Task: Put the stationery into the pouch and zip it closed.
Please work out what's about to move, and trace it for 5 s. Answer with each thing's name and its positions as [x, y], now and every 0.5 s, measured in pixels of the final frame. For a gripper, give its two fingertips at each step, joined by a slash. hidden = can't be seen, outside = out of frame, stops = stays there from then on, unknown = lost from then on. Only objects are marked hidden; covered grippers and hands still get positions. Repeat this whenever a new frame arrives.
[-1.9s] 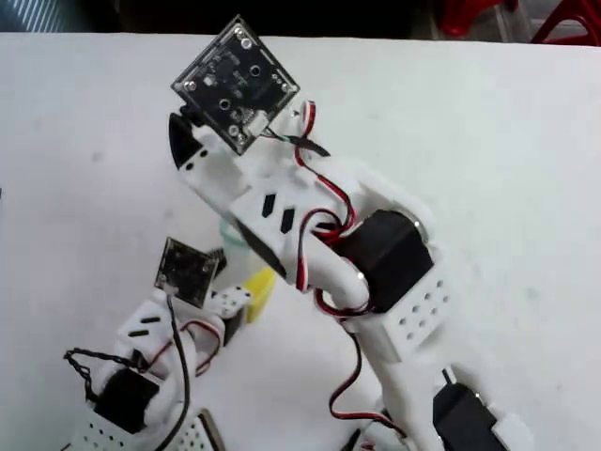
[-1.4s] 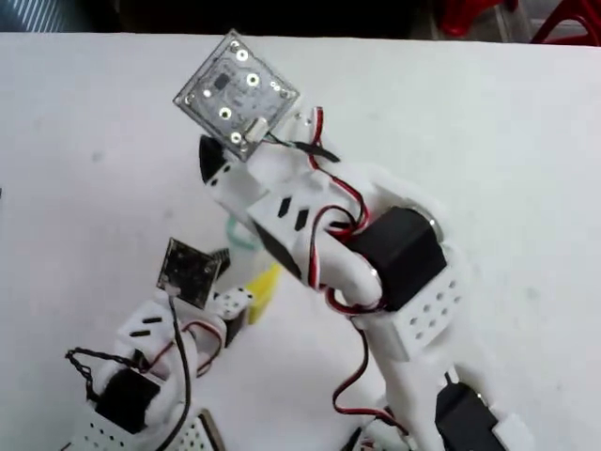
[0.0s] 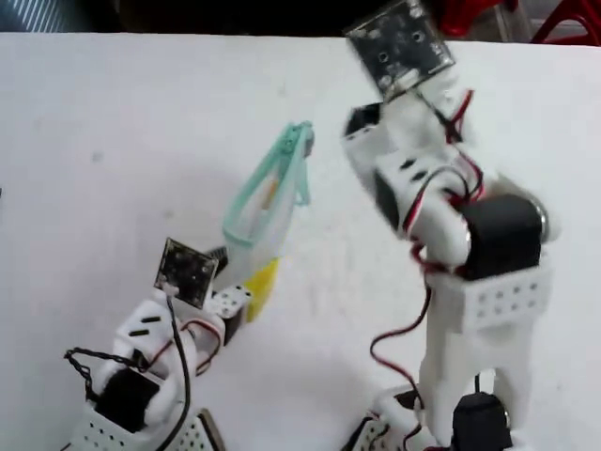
translucent teal-trimmed zipper pouch: [266, 208] [271, 207] [268, 208] [265, 210] [263, 208] [259, 205] [263, 205] [277, 207] [285, 209] stops
left gripper: [254, 244]/[279, 256] [254, 238]/[278, 250] [250, 234]/[266, 242] [247, 234]/[259, 238] [246, 233]/[258, 238] [244, 232]/[256, 237] [243, 233]/[256, 242] [244, 236]/[257, 257] [244, 238]/[257, 266] stops
right gripper: [354, 109]/[366, 105] [355, 147]/[366, 143] [337, 164]/[348, 160] [318, 160]/[329, 154] [307, 147]/[319, 141] [298, 131]/[311, 126] [296, 137]/[316, 122] [305, 175]/[339, 134] [312, 198]/[354, 145] [316, 196]/[356, 152] [319, 195]/[358, 160]

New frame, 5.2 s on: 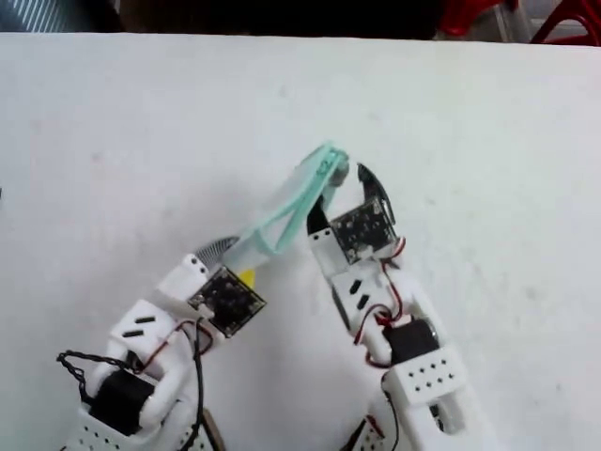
translucent teal-trimmed zipper pouch: [285, 209] [284, 207] [284, 207] [285, 215] [286, 226] [276, 222] [258, 207] stops
left gripper: [243, 237]/[255, 263] [242, 236]/[255, 262] [242, 236]/[255, 262] [247, 239]/[262, 260] [253, 244]/[269, 258] [248, 241]/[265, 249] [237, 232]/[251, 238] stops
right gripper: [320, 195]/[359, 163] [320, 187]/[360, 152] [328, 178]/[349, 155] [316, 178]/[331, 164] [300, 181]/[312, 172] [285, 204]/[295, 199] [283, 242]/[292, 237] [290, 239]/[313, 219] [286, 207]/[343, 157] [269, 183]/[305, 152] [266, 185]/[284, 170]

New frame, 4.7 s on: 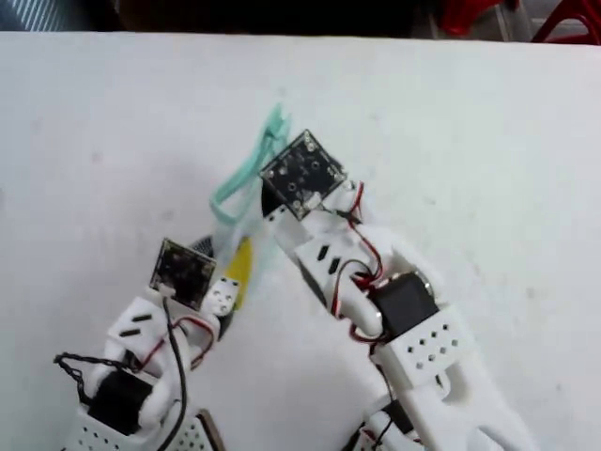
translucent teal-trimmed zipper pouch: [254, 207] [258, 205] [258, 208] [254, 212] [246, 225] [241, 228] [249, 231] [256, 233] [263, 236] [270, 238] [267, 234]
left gripper: [235, 231]/[249, 236] [237, 232]/[251, 239] [235, 233]/[249, 239] [228, 232]/[248, 238] [198, 224]/[249, 232] [194, 220]/[223, 220] [204, 224]/[224, 226] [215, 228]/[234, 233] [225, 232]/[243, 238] [235, 237]/[252, 243] [230, 244]/[267, 256]
right gripper: [265, 178]/[283, 162] [268, 190]/[285, 176] [249, 221]/[264, 209] [240, 231]/[254, 221] [247, 212]/[258, 202] [246, 211]/[257, 200] [228, 244]/[238, 233] [233, 247]/[243, 236] [244, 242]/[255, 231] [256, 236]/[267, 226] [268, 223]/[280, 214]

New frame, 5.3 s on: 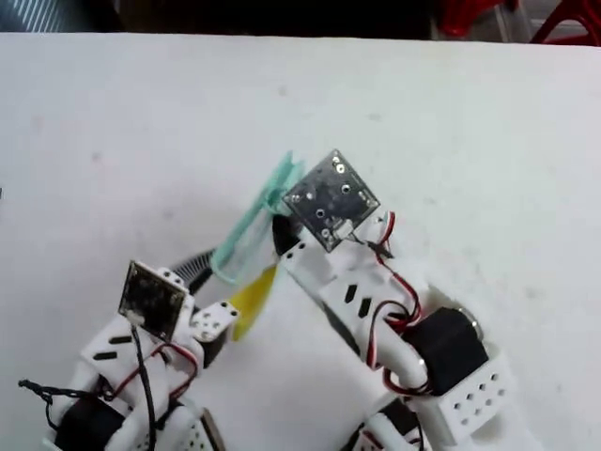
translucent teal-trimmed zipper pouch: [263, 230] [262, 235] [263, 232] [261, 224] [257, 211] [252, 214] [253, 215] [256, 215] [274, 243] stops
left gripper: [224, 248]/[277, 265] [232, 252]/[251, 258] [229, 252]/[248, 260] [220, 245]/[238, 249] [215, 236]/[234, 237] [212, 231]/[234, 230] [218, 233]/[239, 235] [227, 236]/[246, 242] [239, 253]/[264, 278] [241, 257]/[266, 285] [230, 243]/[262, 267]
right gripper: [276, 213]/[287, 206] [281, 206]/[293, 200] [247, 228]/[258, 221] [221, 263]/[231, 254] [190, 289]/[199, 279] [202, 307]/[211, 296] [247, 288]/[259, 252] [300, 260]/[317, 193] [288, 229]/[308, 147] [285, 243]/[301, 198] [278, 238]/[292, 207]

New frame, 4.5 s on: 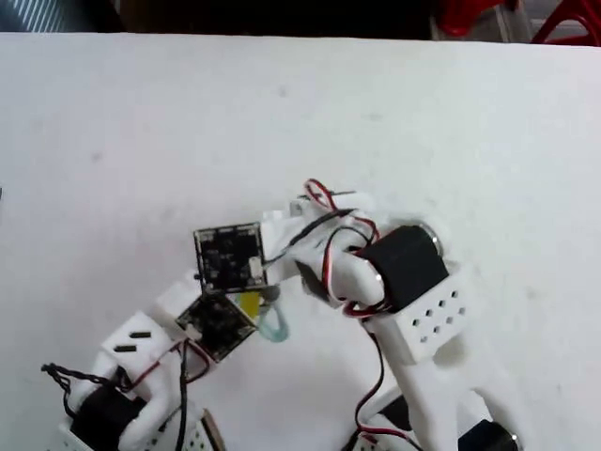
translucent teal-trimmed zipper pouch: [276, 244] [278, 240] [280, 237] [281, 244] [279, 259] [278, 281] [278, 312] [264, 284] [247, 242] [230, 199] [283, 198]
orange pen: hidden hidden hidden hidden hidden hidden hidden hidden hidden [237, 232] [272, 216]
left gripper: [241, 257]/[266, 285] [230, 243]/[262, 267] [218, 229]/[258, 249] [226, 219]/[251, 232] [224, 205]/[233, 210] [179, 176]/[187, 183] [143, 150]/[148, 154] [132, 169]/[143, 168] [127, 200]/[145, 191] [121, 230]/[147, 215] [122, 232]/[150, 216]
right gripper: [285, 243]/[301, 198] [278, 238]/[292, 207] [271, 232]/[283, 215] [272, 240]/[283, 226] [274, 250]/[286, 233] [265, 291]/[275, 270] [270, 324]/[271, 299] [257, 277]/[263, 254] [237, 211]/[254, 193] [218, 145]/[245, 132] [307, 144]/[330, 137]

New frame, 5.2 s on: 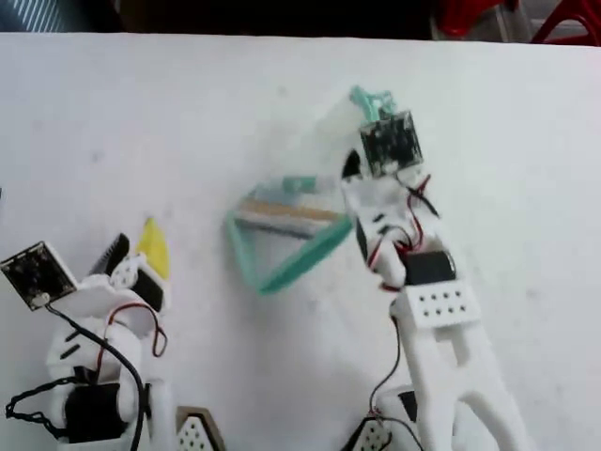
translucent teal-trimmed zipper pouch: [312, 200] [324, 228] [335, 257] [339, 270] [340, 269] [345, 267] [348, 261] [310, 252] [271, 244] [267, 241] [266, 240]
orange pen: [292, 211] [301, 236] [313, 261] [318, 272] [319, 271] [327, 267] [331, 261] [294, 253] [256, 246] [253, 240] [253, 239]
white and grey pen: [282, 225] [289, 246] [299, 266] [304, 274] [305, 274] [311, 270] [315, 264] [277, 255] [239, 245] [234, 239] [233, 237]
teal-capped highlighter: [293, 187] [302, 208] [321, 237] [331, 251] [331, 250] [338, 247] [341, 241] [307, 233] [274, 225] [266, 220] [264, 219]
left gripper: [123, 233]/[151, 217] [157, 236]/[189, 231] [192, 236]/[214, 237] [210, 235]/[223, 238] [205, 236]/[215, 240] [217, 239]/[226, 244] [223, 239]/[234, 243] [221, 220]/[232, 225] [220, 202]/[231, 206] [183, 165]/[196, 167] [162, 139]/[175, 137]
right gripper: [354, 149]/[374, 141] [374, 214]/[396, 202] [390, 268]/[450, 225] [406, 274]/[460, 238] [417, 237]/[440, 230] [425, 220]/[446, 215] [443, 208]/[460, 207] [402, 215]/[419, 212] [362, 222]/[378, 217] [396, 170]/[412, 165] [411, 174]/[426, 171]

